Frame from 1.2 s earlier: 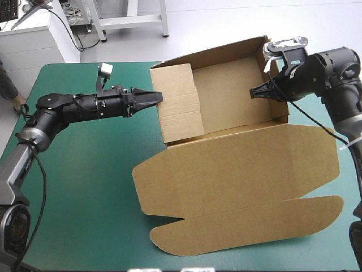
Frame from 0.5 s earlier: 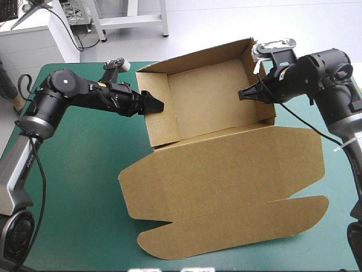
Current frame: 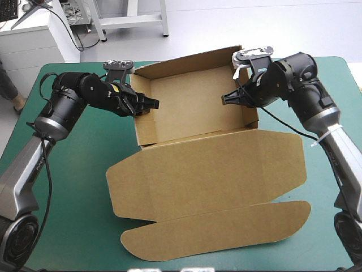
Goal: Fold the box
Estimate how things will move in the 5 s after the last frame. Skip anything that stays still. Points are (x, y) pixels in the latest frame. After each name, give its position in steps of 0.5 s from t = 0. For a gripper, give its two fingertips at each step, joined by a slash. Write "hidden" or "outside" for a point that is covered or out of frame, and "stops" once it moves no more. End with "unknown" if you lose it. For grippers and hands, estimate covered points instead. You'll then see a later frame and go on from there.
brown cardboard box: (206, 160) (197, 169) (198, 181) (199, 180) (200, 180) (207, 179) (206, 175) stops
left gripper: (150, 108)/(145, 110) (144, 117)/(138, 117) (148, 126)/(142, 126) (151, 126)/(142, 126) (155, 126)/(142, 126) (164, 127)/(141, 125) (164, 105)/(139, 104) (111, 64)/(90, 63) (66, 124)/(51, 124) (54, 199)/(46, 199) (62, 229)/(58, 228)
right gripper: (239, 100)/(245, 100) (232, 112)/(239, 112) (230, 124)/(236, 124) (227, 124)/(237, 124) (224, 124)/(238, 123) (223, 114)/(244, 111) (225, 99)/(248, 96) (232, 89)/(254, 86) (232, 92)/(254, 89) (232, 101)/(253, 99) (237, 112)/(250, 110)

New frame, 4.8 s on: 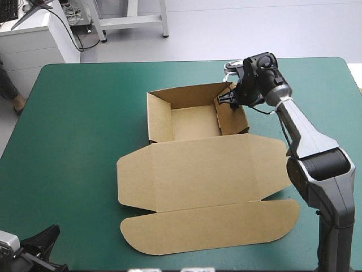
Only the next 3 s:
brown cardboard box: (205, 175) (208, 172) (265, 152) (316, 152) stops
left gripper: (58, 228)/(54, 227) (67, 231)/(63, 229) (67, 231)/(63, 228) (67, 230)/(63, 228) stops
right gripper: (234, 108)/(253, 106) (240, 117)/(247, 116) (309, 112)/(315, 112) outside outside outside (343, 184)/(350, 183)

